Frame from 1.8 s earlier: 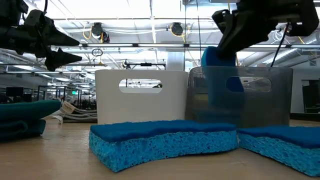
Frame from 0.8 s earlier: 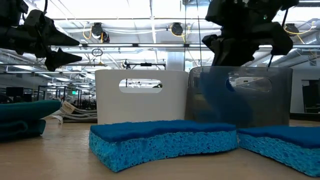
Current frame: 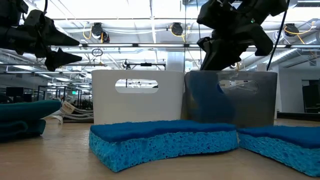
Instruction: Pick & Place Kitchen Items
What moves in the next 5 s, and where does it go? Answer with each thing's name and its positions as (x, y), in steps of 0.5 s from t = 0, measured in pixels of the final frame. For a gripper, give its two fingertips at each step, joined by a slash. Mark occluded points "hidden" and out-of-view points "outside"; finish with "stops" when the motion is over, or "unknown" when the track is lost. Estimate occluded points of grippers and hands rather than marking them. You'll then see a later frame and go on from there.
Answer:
blue sponge: (211, 98) (213, 112) stops
blue sponge: (289, 147) (289, 147) (289, 147) (289, 147) (289, 147) (289, 147) (289, 147) (289, 147) (289, 147) (296, 129) (305, 134)
robot's right gripper: (198, 78)/(198, 78) (193, 77)/(189, 76) (189, 72)/(185, 72) (189, 72)/(185, 72) (187, 70)/(183, 70) (175, 28)/(169, 36) outside outside/(220, 3) outside/(310, 97) outside outside

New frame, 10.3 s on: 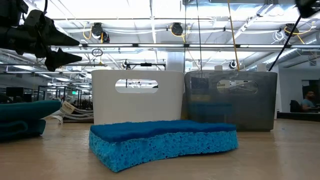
blue sponge: hidden (195, 2) (187, 5) (190, 20) (215, 51) (225, 74) (217, 82) (212, 90) (211, 95) (212, 97) (213, 98)
robot's right gripper: outside (212, 0)/(212, 0) (199, 9)/(199, 9) (192, 23)/(192, 23) (226, 43)/(226, 43) (222, 69)/(222, 69) (209, 68)/(209, 69) (206, 87)/(206, 87) (205, 95)/(205, 95) (205, 94)/(201, 94) (204, 81)/(199, 81)

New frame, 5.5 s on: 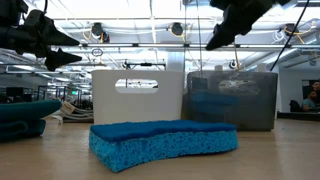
robot's right gripper: (207, 44)/(204, 50) (213, 23)/(208, 29) (224, 14)/(219, 19) (229, 15)/(224, 21) (237, 19)/(231, 24) (244, 22)/(237, 27) (248, 25)/(241, 30) (253, 28)/(246, 33) (253, 31)/(247, 36) (250, 31)/(245, 36) (250, 32)/(245, 37)

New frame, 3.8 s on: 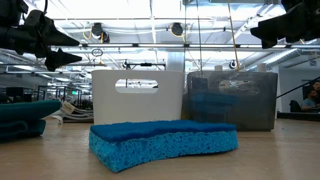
blue sponge: (162, 143) (162, 143) (162, 143) (162, 143) (162, 143) (162, 143) (162, 143) (162, 143) (162, 143) (175, 144) (207, 148)
robot's right gripper: (254, 27)/(248, 32) (251, 31)/(245, 36) (251, 32)/(245, 37) (250, 32)/(245, 37) (250, 32)/(245, 37) (249, 32)/(244, 38) (274, 8)/(261, 19) outside outside (191, 119)/(190, 118) (318, 124)/(315, 124)

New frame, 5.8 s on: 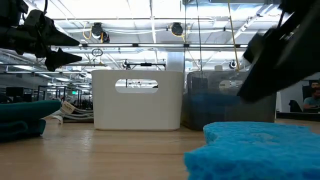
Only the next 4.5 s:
blue sponge: (260, 154) (270, 154) (273, 125) (282, 84) hidden hidden hidden hidden (216, 80) (212, 84)
robot's right gripper: (266, 79)/(236, 103) (278, 135)/(254, 142) (273, 146)/(266, 148) (266, 115)/(266, 115) outside outside (201, 16)/(201, 16) (206, 60)/(206, 60) (211, 65)/(211, 65) (204, 73)/(203, 72)

